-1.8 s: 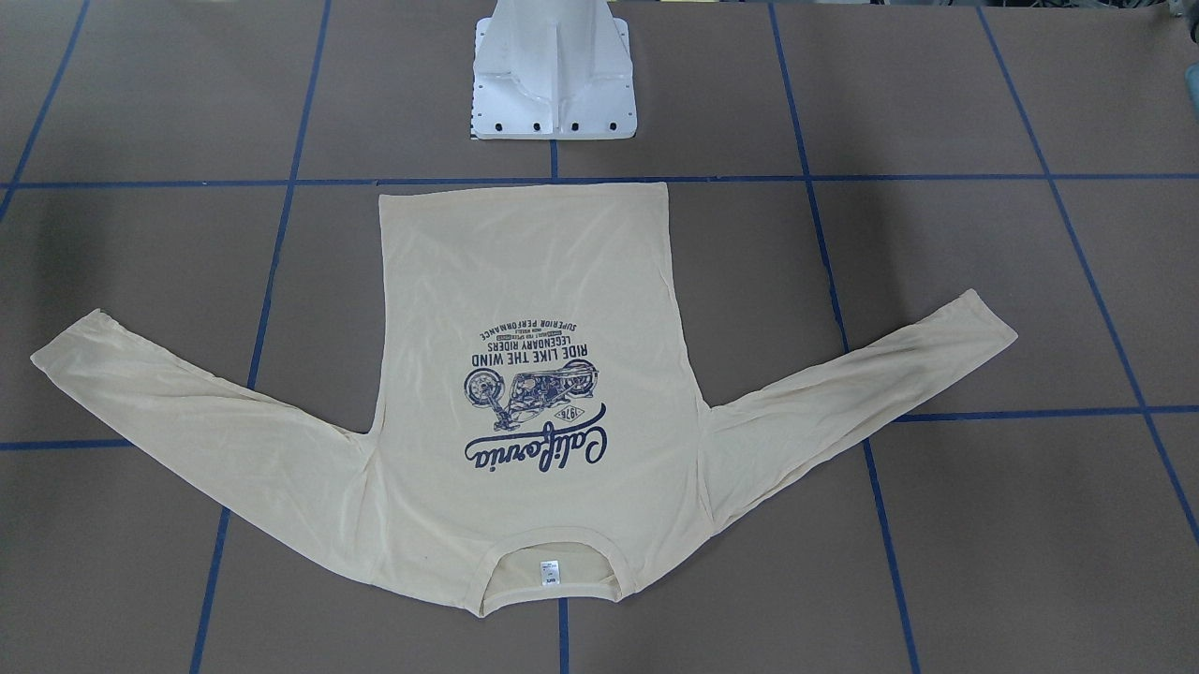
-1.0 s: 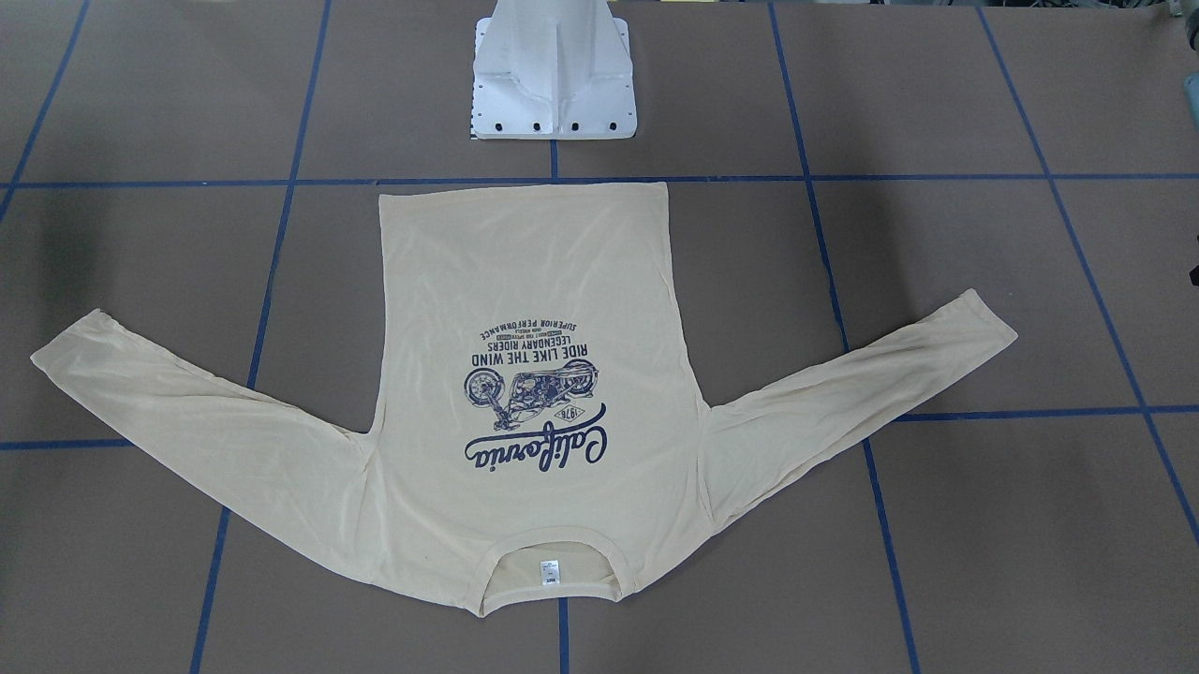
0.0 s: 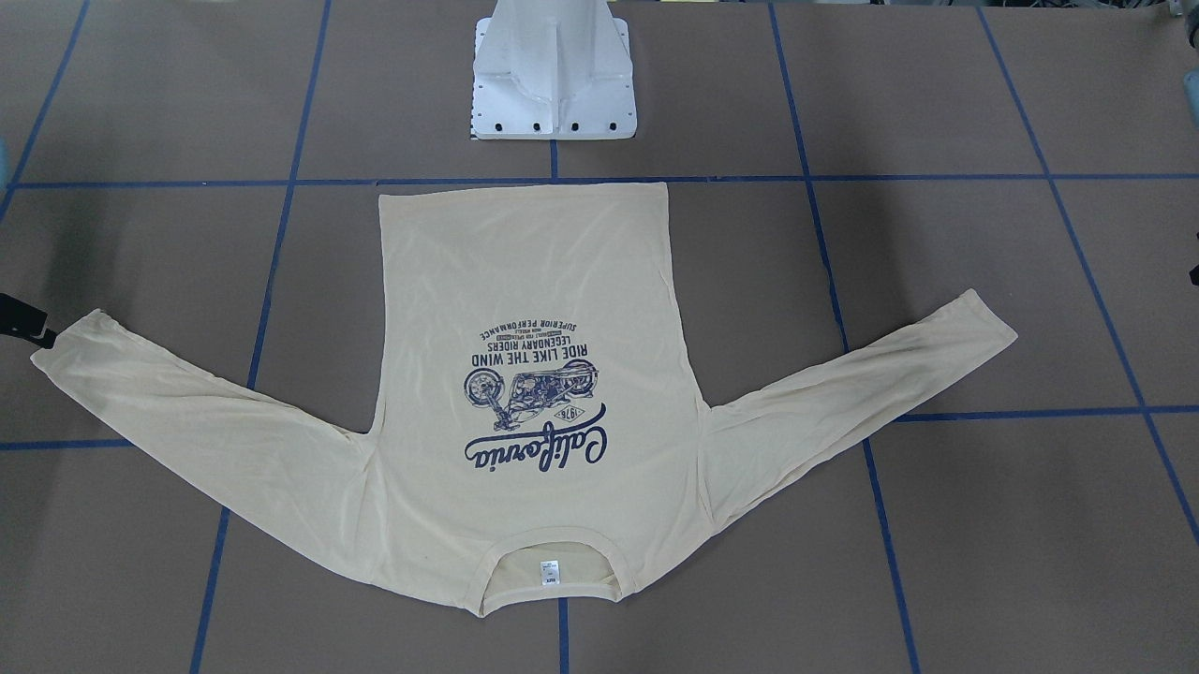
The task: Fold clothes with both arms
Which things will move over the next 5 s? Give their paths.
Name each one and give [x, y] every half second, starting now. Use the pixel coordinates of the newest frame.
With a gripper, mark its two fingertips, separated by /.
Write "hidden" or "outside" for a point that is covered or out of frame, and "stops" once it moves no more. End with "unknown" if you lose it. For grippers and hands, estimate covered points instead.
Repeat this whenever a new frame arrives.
robot's right gripper: [55, 342]/outside [63, 349]/outside [61, 351]/[1, 347] [58, 355]/[18, 351] [58, 359]/[18, 355] [51, 359]/[32, 357] [51, 361]/[51, 361] [54, 360]/[40, 358] [61, 356]/[16, 351] stops

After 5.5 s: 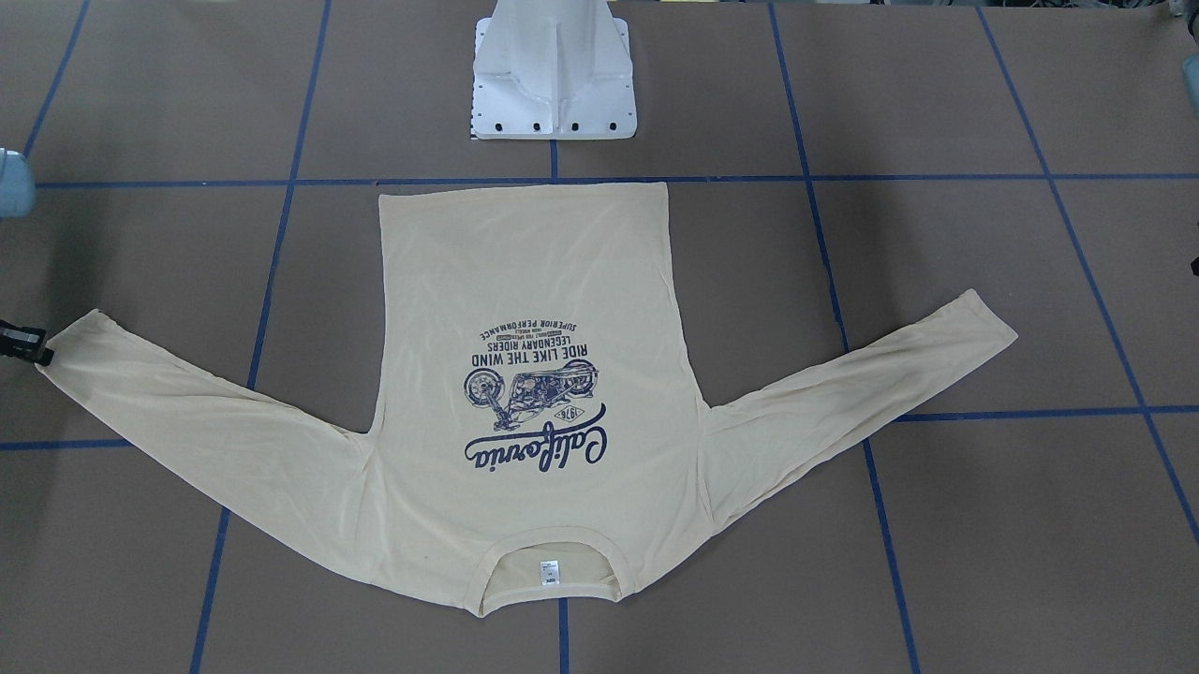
cream long-sleeve shirt: [528, 406] [534, 406] [546, 405] [564, 404] [581, 403] stops
robot's left gripper: outside/[1197, 273] outside/[1195, 270] outside/[1195, 270] outside/[1195, 270] outside/[1191, 271] [1191, 309]/[1118, 282] [1080, 321]/[1020, 298] [1062, 328]/[1008, 311] [1036, 338]/[1007, 330] [1023, 338]/[994, 329] [1015, 337]/[991, 330]
robot's right gripper: [53, 359]/[38, 357] [55, 356]/[53, 356] [248, 369]/[246, 369] [513, 406]/[512, 405] [653, 418]/[647, 417] [764, 410]/[706, 397] [699, 389]/[625, 367] [539, 382]/[473, 360] [481, 386]/[416, 366] [466, 391]/[402, 369] [461, 392]/[398, 371]

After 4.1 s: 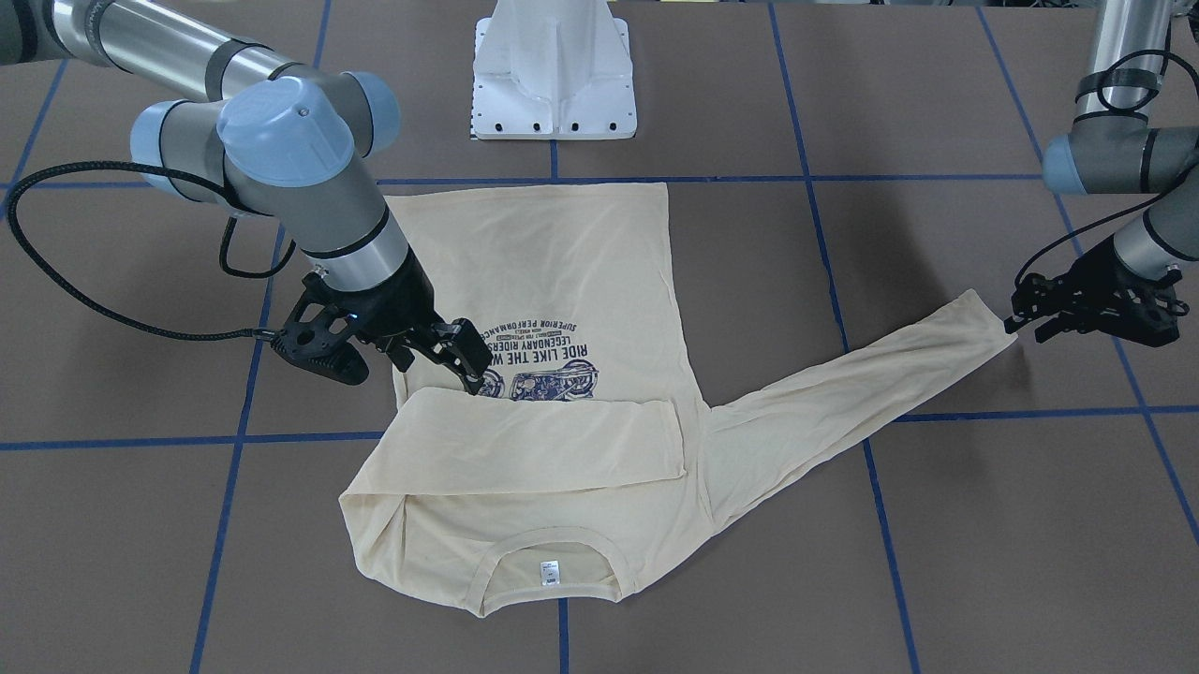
cream long-sleeve shirt: [581, 403] [580, 403] [580, 403] [579, 403] [569, 403] [554, 403] [539, 403] stops
robot's left gripper: [1035, 339]/[1006, 330] [1020, 338]/[992, 329] [1012, 337]/[993, 331] [974, 319]/[973, 319] [860, 320]/[859, 319] [628, 333]/[627, 333] [444, 383]/[443, 383] [384, 424]/[381, 424] [453, 407]/[384, 408] [608, 342]/[550, 330] [712, 285]/[661, 259]
robot's right gripper: [476, 388]/[412, 367] [464, 391]/[401, 370] [461, 393]/[397, 371] [423, 402]/[361, 377] [251, 423]/[187, 400] [75, 414]/outside [7, 395]/outside [1, 391]/outside [61, 372]/outside [230, 322]/[184, 307] [354, 224]/[316, 207]

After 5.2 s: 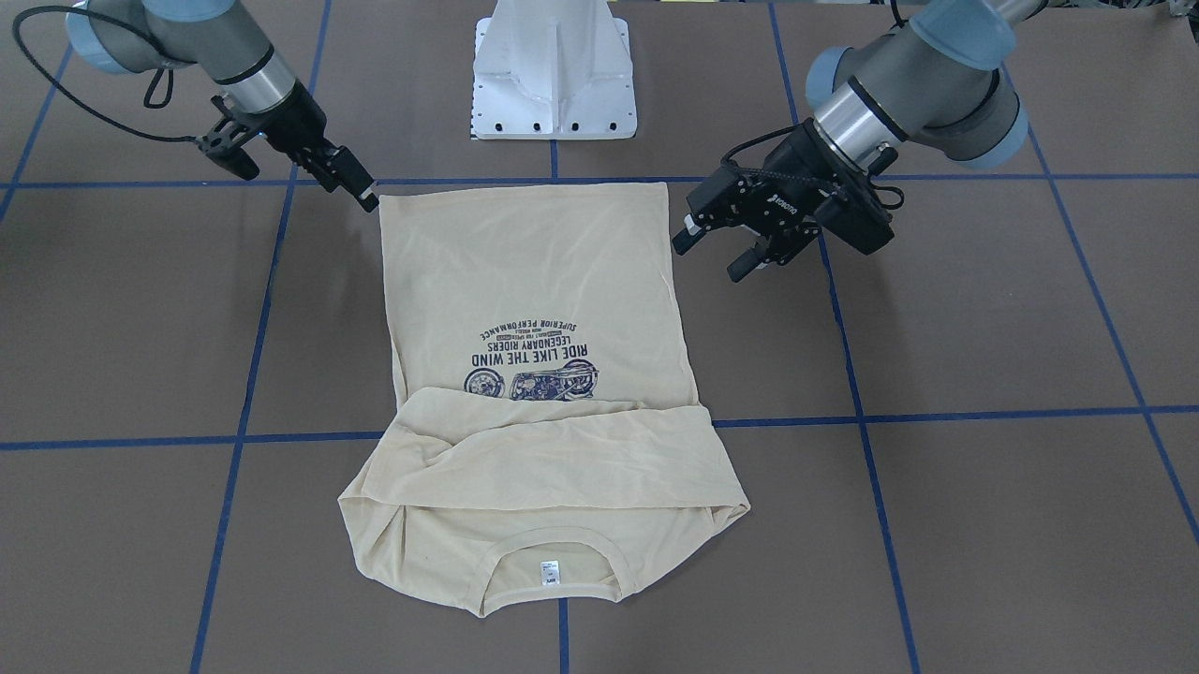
robot's left gripper: [735, 273]/[685, 246] [747, 265]/[696, 235] [746, 262]/[694, 231] [747, 263]/[694, 233] [747, 263]/[694, 234] [742, 265]/[687, 243] [697, 209]/[646, 206] [684, 158]/[643, 165] [675, 156]/[642, 164] [675, 176]/[643, 185] [669, 182]/[639, 192]
robot's right gripper: [386, 196]/[350, 177] [396, 185]/[362, 165] [400, 197]/[369, 178] [404, 209]/[376, 190] [395, 212]/[376, 200] [385, 204]/[384, 203] [379, 193]/[378, 192] stops

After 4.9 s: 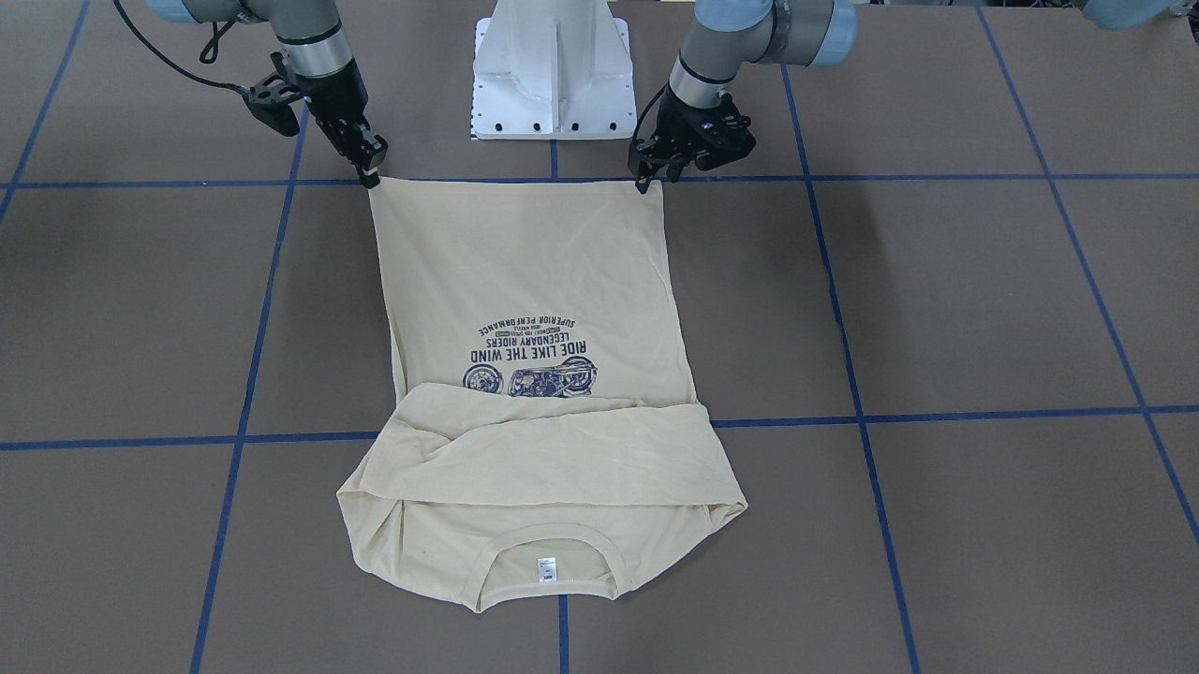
cream long-sleeve shirt: [534, 397] [534, 397] [534, 397] [534, 397] [534, 388] [527, 365] [519, 340] [520, 361] [521, 383] [523, 404] [523, 409]
robot's left gripper: [669, 182]/[640, 192] [664, 184]/[638, 193] [664, 184]/[641, 192] [658, 188]/[649, 191] [651, 166]/[650, 167] [643, 141]/[642, 141] [639, 127]/[638, 127] [650, 197]/[649, 198] [705, 300]/[705, 300] [711, 379]/[711, 379] [702, 451]/[702, 451]
robot's right gripper: [373, 187]/[372, 186] [373, 187]/[372, 186] [373, 187]/[372, 186] [372, 187]/[372, 187] [375, 180]/[374, 179] [378, 139]/[377, 138] [380, 120]/[379, 120] [349, 186]/[348, 185] [308, 294]/[307, 293] [298, 386]/[297, 385] [323, 450]/[322, 450]

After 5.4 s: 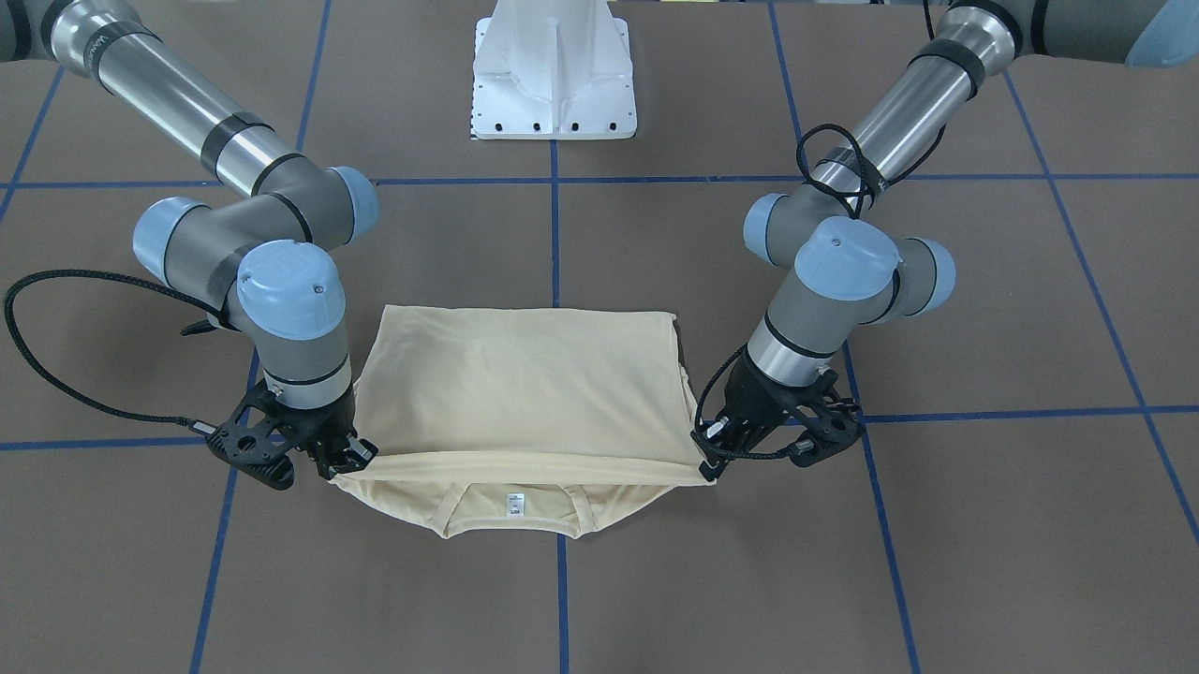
cream long-sleeve shirt: [523, 412] [523, 412] [523, 412] [523, 412] [523, 412] [516, 401] [503, 379] [490, 357] [480, 337] [476, 323] [472, 308]
robot's left gripper: [707, 475]/[706, 475] [704, 477]/[702, 478] [719, 483]/[706, 488] [753, 493]/[740, 498] [760, 492]/[747, 497] [763, 491]/[749, 496] [762, 491]/[749, 496] [727, 461]/[713, 464] [651, 376]/[636, 379] [637, 316]/[618, 321] [647, 293]/[624, 303]
robot's right gripper: [330, 472]/[329, 472] [346, 489]/[331, 481] [352, 517]/[304, 489] [351, 423]/[309, 396] [390, 350]/[356, 325] [405, 337]/[375, 314] [394, 324]/[390, 320] [396, 247]/[395, 246] [419, 136]/[416, 134] [433, 96]/[412, 84] [402, 179]/[354, 152]

